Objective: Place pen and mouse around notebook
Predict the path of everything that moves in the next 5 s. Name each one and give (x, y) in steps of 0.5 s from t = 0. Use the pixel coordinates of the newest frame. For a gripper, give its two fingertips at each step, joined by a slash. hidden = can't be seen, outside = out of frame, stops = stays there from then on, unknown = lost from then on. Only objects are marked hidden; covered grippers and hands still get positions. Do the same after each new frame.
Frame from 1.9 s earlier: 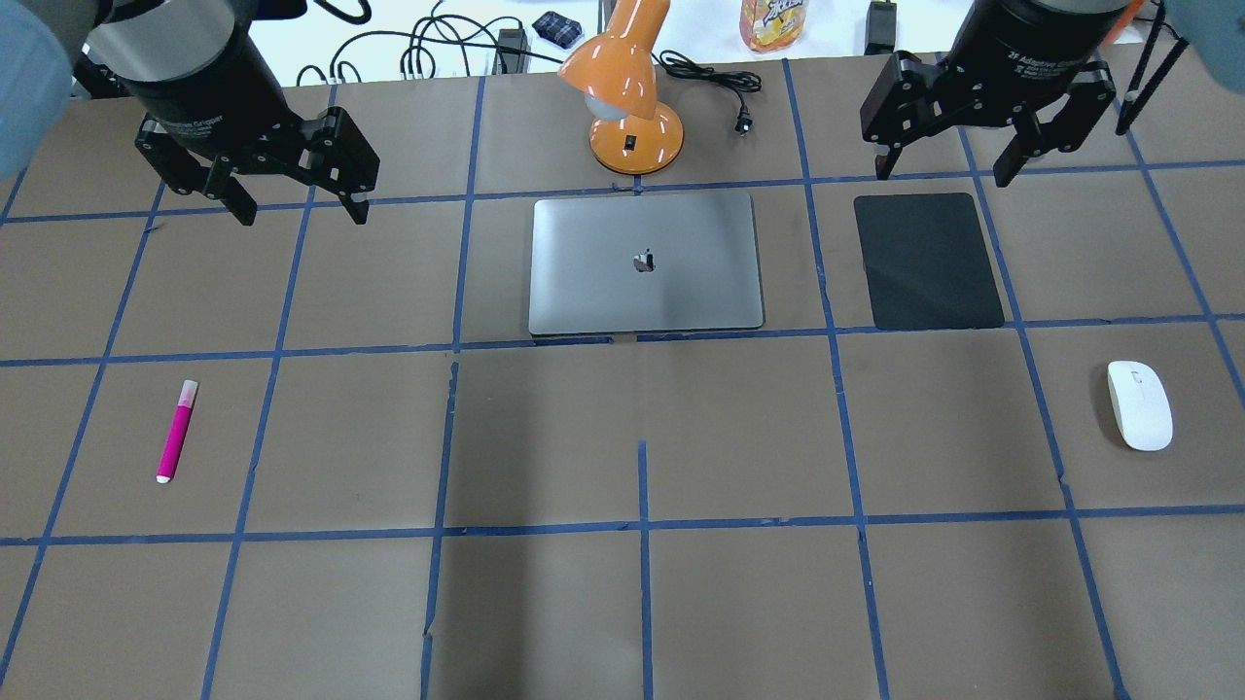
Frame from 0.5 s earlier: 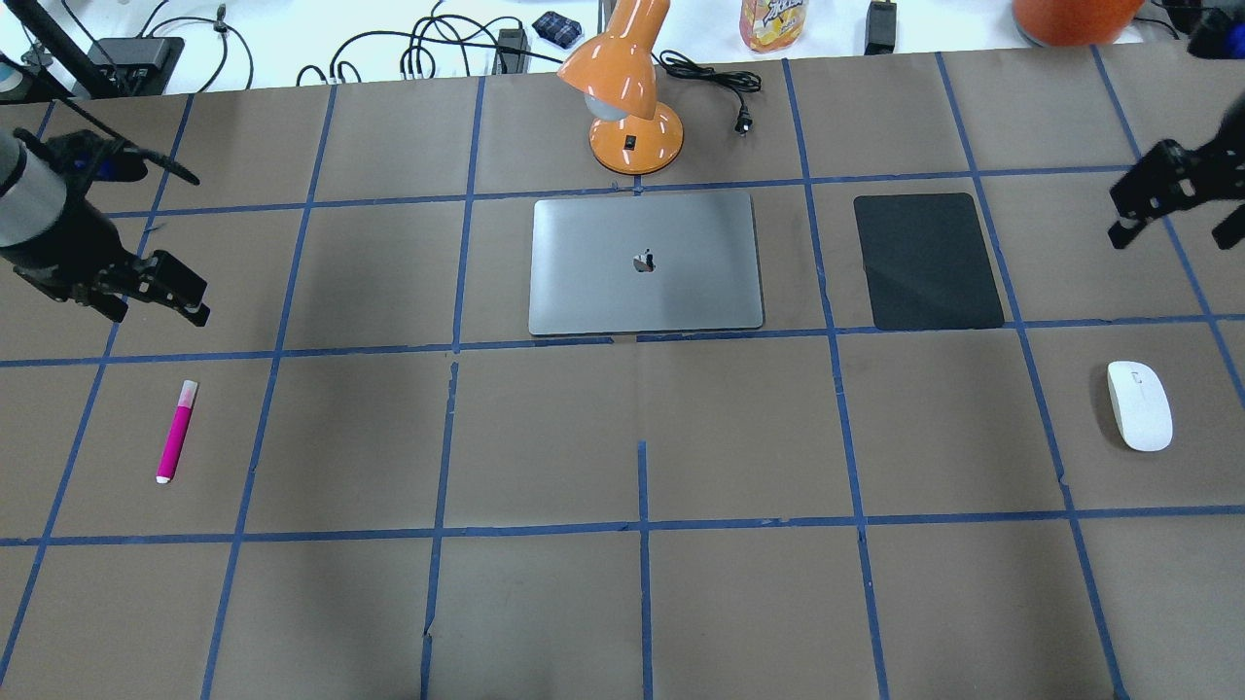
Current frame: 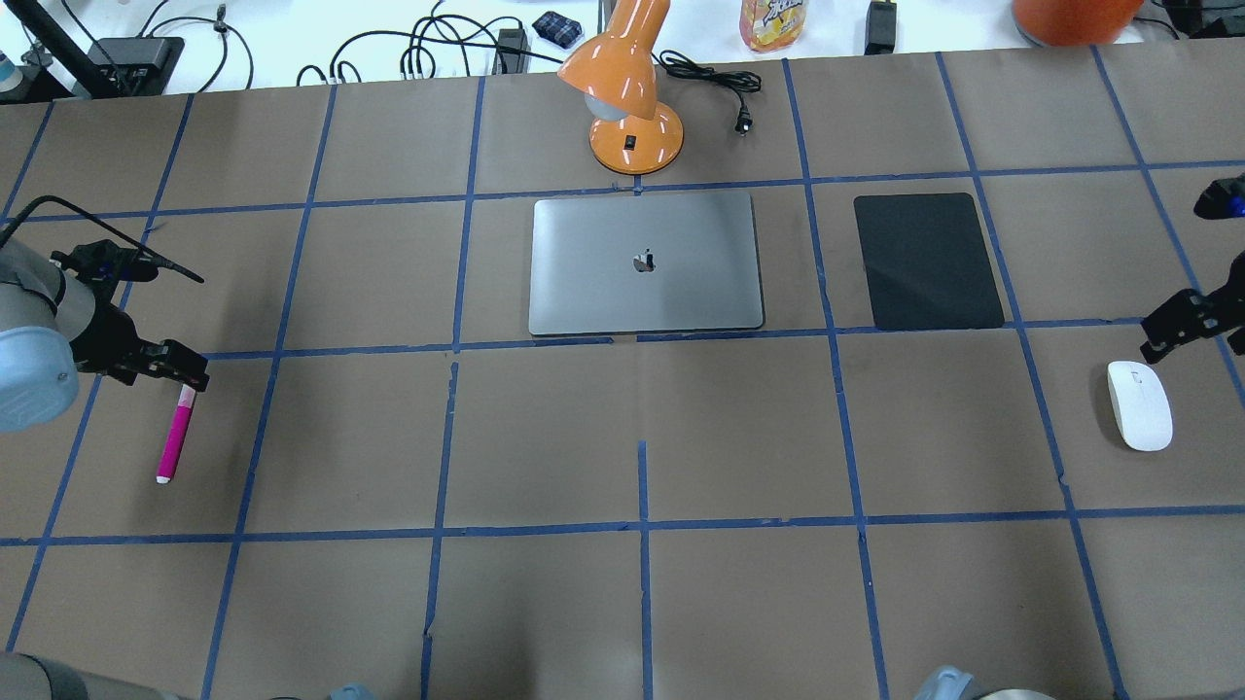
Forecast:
pink marker pen: (177, 432) (177, 432) (177, 432) (205, 425) (255, 412) (345, 409) (522, 425) (611, 406) (635, 390) (641, 397) (651, 409)
white computer mouse: (1140, 404) (1140, 404) (1140, 404) (1140, 404) (1140, 404) (1141, 399) (1100, 327) (984, 244) (927, 233) (920, 241) (914, 243)
robot's left gripper: (138, 377)/(204, 382) (135, 403)/(198, 402) (171, 418)/(195, 417) (173, 415)/(186, 415) (203, 401)/(217, 398) (334, 396)/(347, 389) (499, 423)/(509, 412) (593, 409)/(597, 397) (618, 394)/(621, 382) (630, 406)/(632, 394) (636, 417)/(637, 405)
robot's right gripper: (1150, 354)/(1232, 347) (1127, 385)/(1200, 376) (1106, 384)/(1177, 377) (1103, 394)/(1173, 388) (1102, 402)/(1169, 396) (1113, 401)/(1159, 396) (1070, 326)/(1118, 321) (958, 241)/(1004, 239) (901, 229)/(944, 230) (892, 238)/(941, 239) (879, 210)/(947, 211)

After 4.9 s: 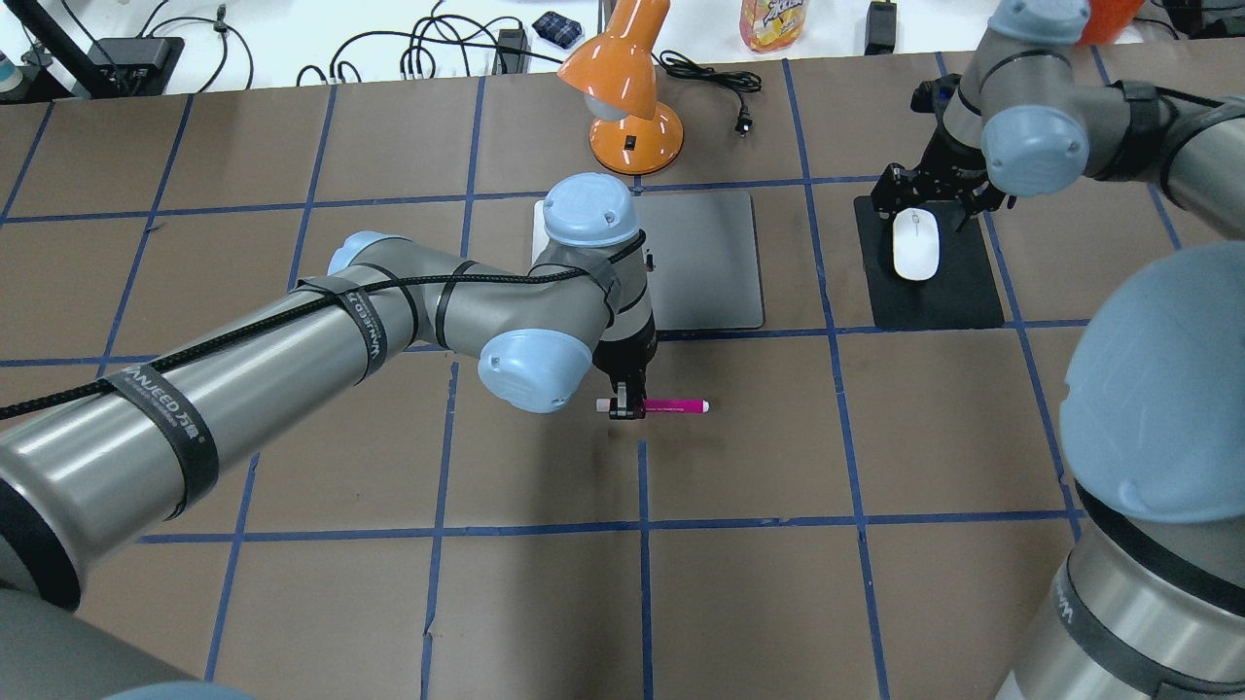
robot's left gripper: (637, 414)/(638, 402) (631, 430)/(632, 409) (582, 403)/(610, 342) (405, 343)/(475, 287) (250, 308)/(352, 274) (223, 279)/(327, 273) (235, 188)/(333, 192) (268, 166)/(365, 170) (271, 178)/(369, 172) (273, 204)/(373, 197) (277, 232)/(377, 226)
robot's right gripper: (885, 223)/(951, 223) (834, 174)/(914, 176) (836, 157)/(939, 160) (826, 123)/(931, 124) (825, 121)/(931, 122) (825, 120)/(930, 121) (823, 121)/(929, 122) (829, 125)/(935, 126) (823, 130)/(928, 130) stops

